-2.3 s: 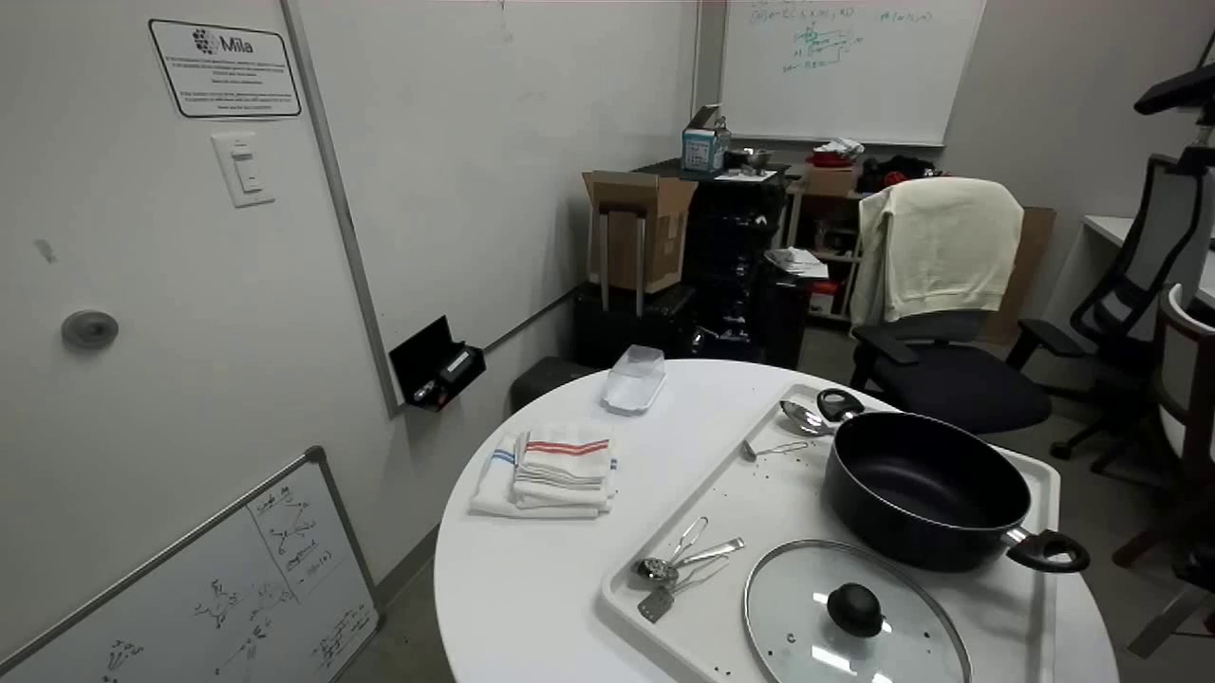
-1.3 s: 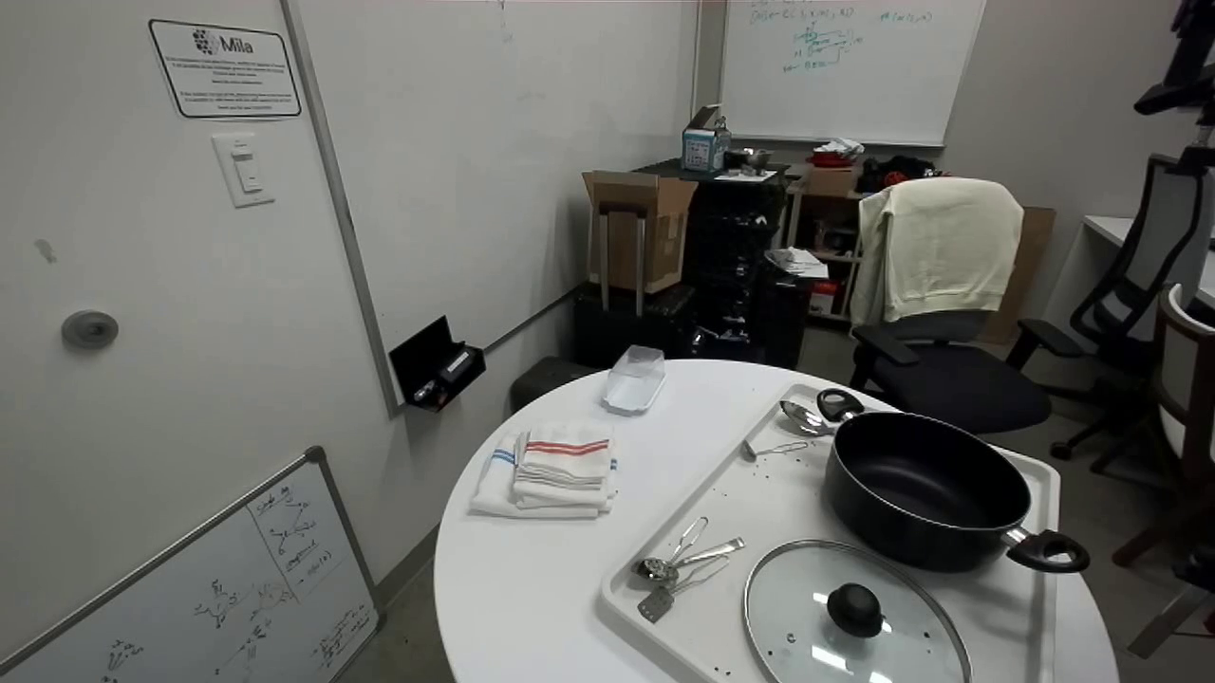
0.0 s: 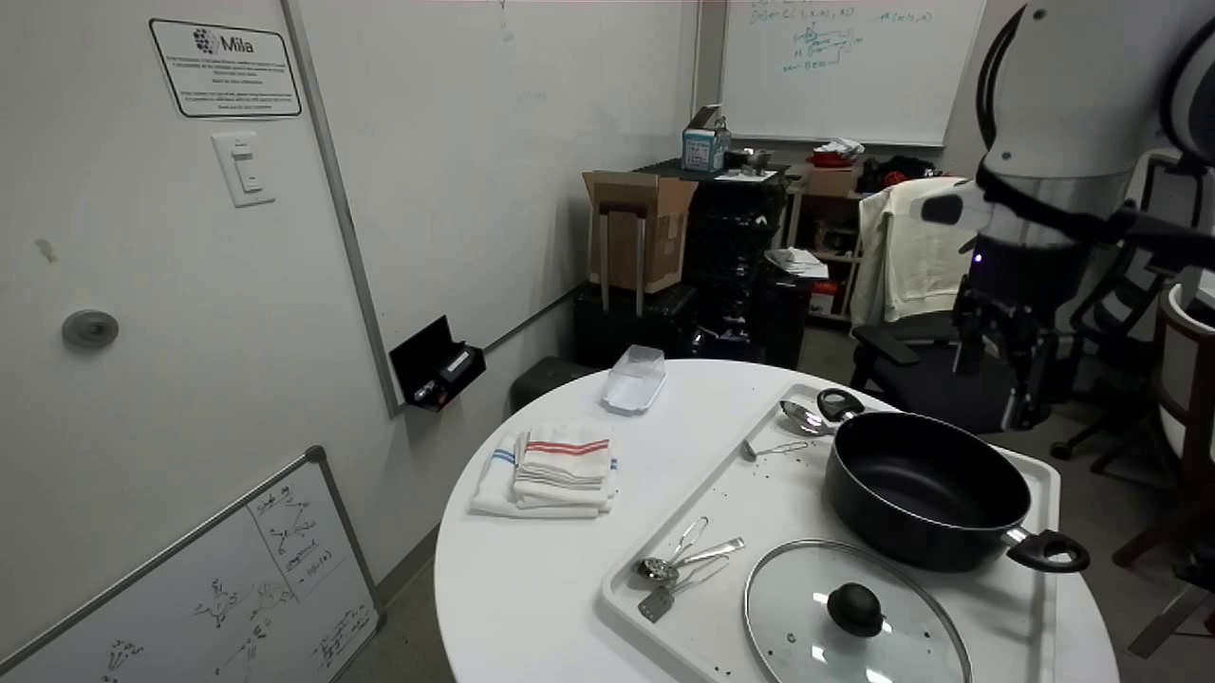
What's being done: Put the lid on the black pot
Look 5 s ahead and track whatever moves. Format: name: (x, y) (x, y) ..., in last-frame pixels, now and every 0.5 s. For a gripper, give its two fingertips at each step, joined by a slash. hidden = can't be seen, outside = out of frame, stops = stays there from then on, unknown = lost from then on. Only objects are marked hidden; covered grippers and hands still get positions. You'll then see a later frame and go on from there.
glass lid with black knob: (856, 628) (856, 628) (856, 628) (856, 628) (856, 628) (856, 628) (856, 628) (855, 627) (851, 621) (850, 606) (875, 575)
gripper: (965, 371)/(1010, 422) (930, 458)/(973, 521) (919, 521)/(968, 593) (898, 557)/(944, 630) (864, 564)/(903, 636) (845, 570)/(880, 641) (844, 583)/(867, 632) (845, 588)/(863, 626) (839, 576)/(856, 613) (834, 558)/(853, 597) (857, 522)/(880, 560)

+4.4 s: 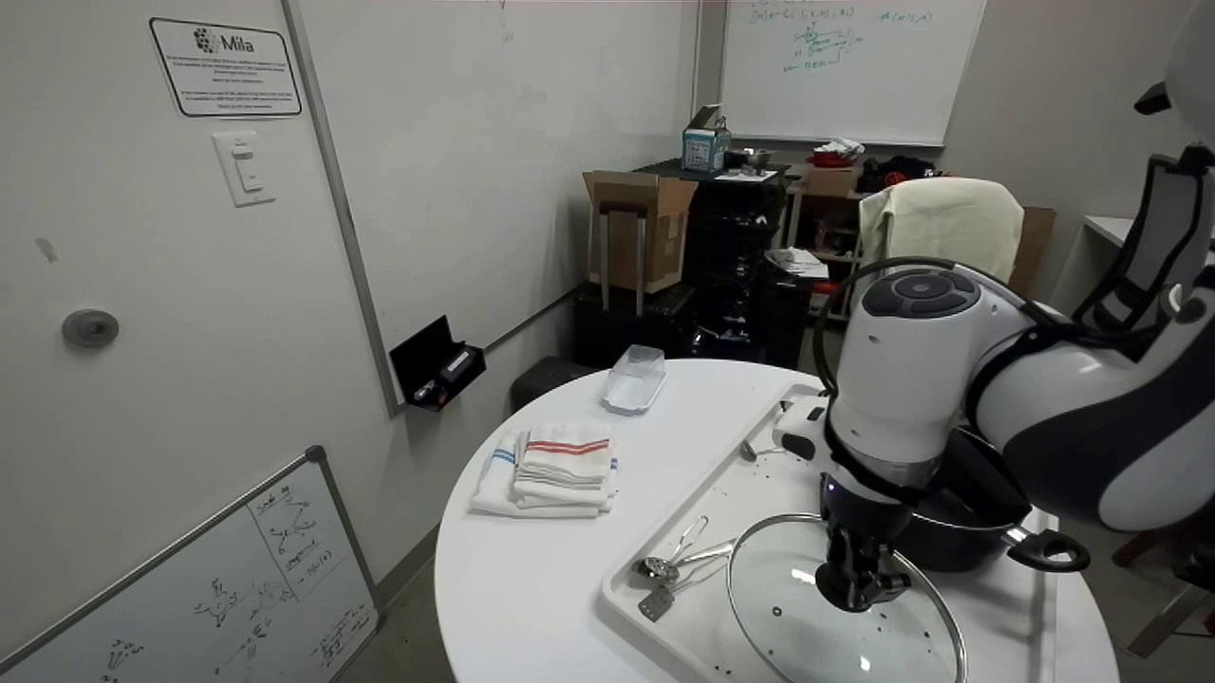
glass lid with black knob: (845, 611) (872, 584) (887, 528) (907, 484) (928, 459) (940, 453) (947, 453) (954, 453) (949, 457) stops
gripper: (833, 560)/(852, 599) (853, 534)/(876, 572) (872, 473)/(891, 508) (897, 435)/(908, 463) (923, 412)/(926, 435) (944, 402)/(941, 422) (953, 404)/(946, 423) (959, 416)/(951, 434) (954, 420)/(944, 438) stops

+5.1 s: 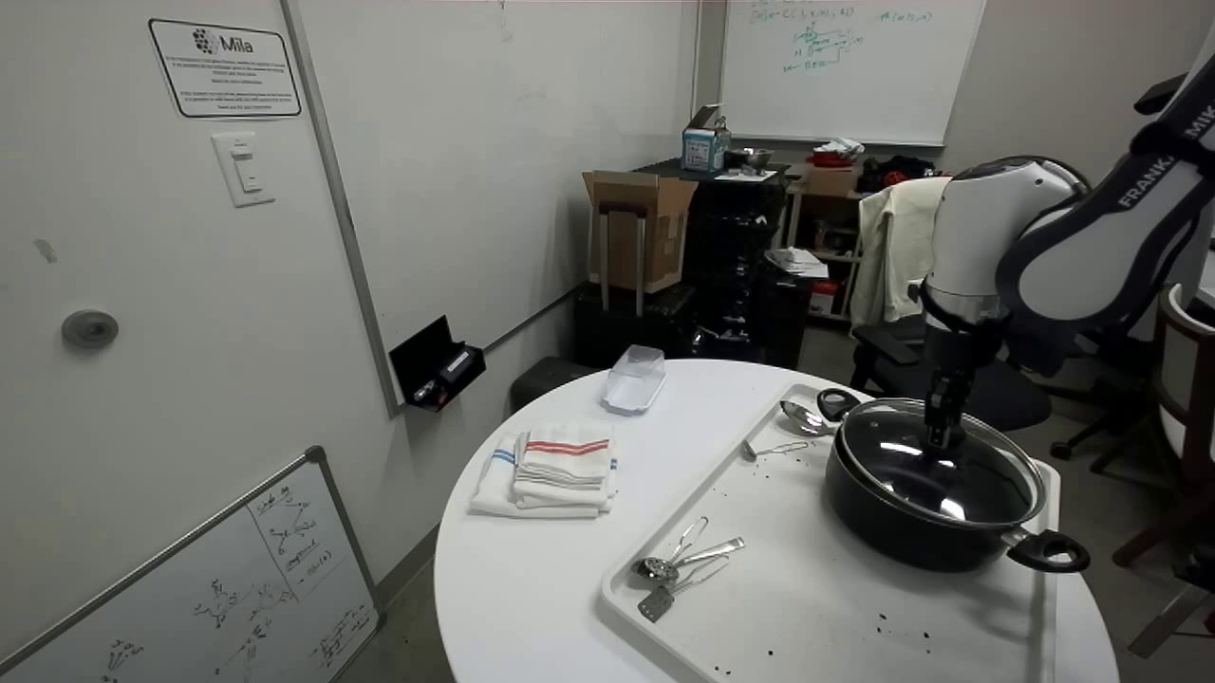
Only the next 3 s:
gripper: (948, 426)/(937, 443) (946, 430)/(935, 447) (943, 430)/(931, 446) (936, 430)/(924, 446) (932, 436)/(920, 453) (931, 423)/(909, 448) unknown

